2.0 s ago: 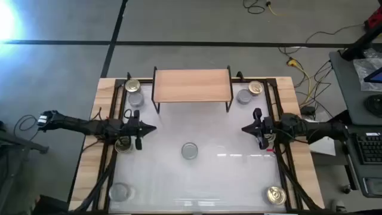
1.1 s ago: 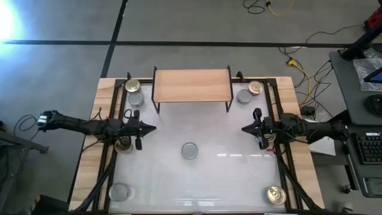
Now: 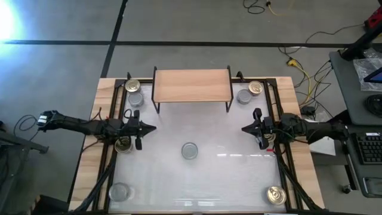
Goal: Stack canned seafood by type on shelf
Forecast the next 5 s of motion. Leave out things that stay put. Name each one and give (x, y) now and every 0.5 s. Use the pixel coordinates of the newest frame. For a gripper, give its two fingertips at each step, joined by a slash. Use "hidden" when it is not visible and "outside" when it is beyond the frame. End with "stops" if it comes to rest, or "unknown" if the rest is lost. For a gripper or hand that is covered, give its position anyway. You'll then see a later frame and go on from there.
robot's left gripper: (156, 128)/(156, 128) (156, 128)/(156, 128) (156, 128)/(156, 128) (153, 115)/(153, 115) (160, 121)/(160, 121) (166, 122)/(166, 122) (177, 121)/(179, 125) (179, 122)/(182, 128) (184, 128)/(187, 136) (184, 141)/(185, 152) (175, 147)/(177, 159)
robot's right gripper: (240, 131)/(240, 131) (240, 131)/(240, 131) (240, 131)/(240, 131) (240, 131)/(240, 131) (242, 126)/(242, 126) (241, 123)/(241, 123) (237, 124)/(237, 124) (235, 127)/(234, 125) (232, 135)/(231, 127) (220, 143)/(221, 131) (206, 151)/(208, 137)

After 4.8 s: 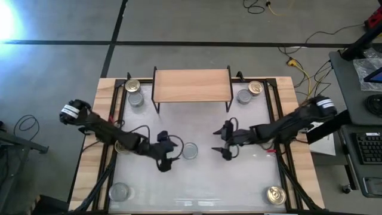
robot's left gripper: (178, 147)/(179, 158) (179, 147)/(181, 161) (184, 146)/(186, 160) (183, 146)/(186, 160) (182, 145)/(185, 159) (181, 144)/(183, 158) (181, 143)/(184, 157) (179, 138)/(184, 151) (182, 142)/(186, 155) (177, 136)/(183, 149) (184, 142)/(186, 157)
robot's right gripper: (211, 148)/(212, 135) (202, 153)/(204, 139) (194, 155)/(196, 142) (200, 152)/(202, 138) (196, 148)/(199, 134) (194, 147)/(197, 133) (192, 144)/(195, 130) (196, 146)/(199, 132) (203, 144)/(206, 131) (202, 152)/(204, 138) (205, 152)/(208, 138)

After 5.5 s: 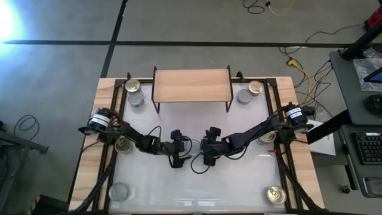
silver can: (193, 148) (194, 148) (194, 149) (195, 150) (196, 150) (196, 150) (196, 150) (193, 147) (183, 121) (178, 98) (178, 89)
robot's left gripper: (191, 142)/(192, 158) (193, 143)/(194, 159) (193, 145)/(194, 160) (193, 144)/(194, 160) (193, 144)/(194, 160) (195, 144)/(196, 160) (196, 144)/(197, 160) (195, 142)/(196, 157) (182, 114)/(186, 128) (174, 87)/(177, 102) (176, 81)/(178, 95)
robot's right gripper: (201, 151)/(203, 138) (201, 150)/(203, 137) (204, 154)/(205, 141) (205, 157)/(207, 144) (206, 150)/(209, 137) (202, 146)/(205, 133) (202, 145)/(204, 132) (206, 142)/(209, 129) (206, 139)/(210, 125) (205, 143)/(209, 130) (206, 146)/(210, 132)

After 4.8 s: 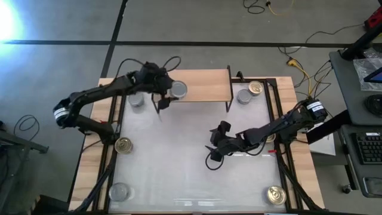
silver can: (178, 90) (179, 88) (178, 88) (176, 87) (175, 86) stops
robot's left gripper: (176, 83)/(178, 97) (177, 83)/(178, 97) (174, 83)/(175, 97) (171, 79)/(173, 93) (171, 80)/(173, 93) (171, 79)/(173, 93) (167, 76)/(170, 90) (167, 76)/(171, 89) (168, 79)/(172, 92) (166, 79)/(171, 92) (167, 80)/(171, 89)
robot's right gripper: (205, 145)/(210, 131) (206, 146)/(210, 133) (204, 146)/(208, 131) (191, 119)/(196, 105) (178, 94)/(182, 84) (173, 84)/(175, 80) (175, 83)/(176, 81) (175, 76)/(177, 71) (189, 101)/(189, 95) (205, 112)/(205, 108) (206, 111)/(206, 109)

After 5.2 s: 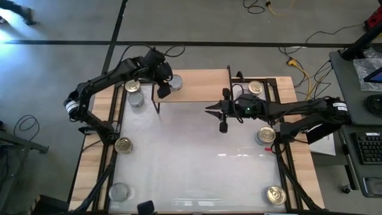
silver can: (175, 83) (175, 83) (175, 83) (173, 81) (169, 77) stops
robot's left gripper: (169, 79)/(171, 86) (172, 80)/(172, 80) (177, 84)/(177, 84) (175, 82)/(175, 82) (170, 75)/(170, 75) (172, 73)/(172, 73) (169, 108)/(169, 108) (153, 116)/(153, 116) (128, 83)/(128, 83) (125, 82)/(125, 82) (131, 85)/(131, 85)

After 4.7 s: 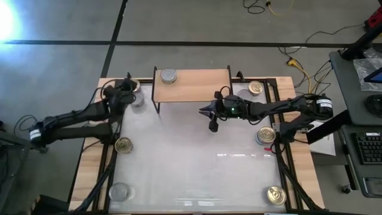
silver can: (136, 100) (136, 100) (136, 100) (136, 101) (136, 102) (135, 106) (137, 110) (153, 118) (159, 125) (166, 132) (167, 135)
robot's left gripper: (129, 83)/(129, 83) (135, 88)/(135, 88) (137, 96)/(137, 96) (139, 103)/(139, 103) (137, 114)/(137, 114) (138, 111)/(138, 111) (135, 110)/(135, 110) (143, 118)/(143, 118) (159, 133)/(159, 133) (172, 132)/(172, 132) (160, 130)/(160, 130)
robot's right gripper: (199, 111)/(199, 110) (199, 112)/(199, 110) (199, 112)/(199, 111) (199, 128)/(199, 126) (201, 146)/(201, 145) (205, 160)/(205, 159) (206, 169)/(206, 167) stops

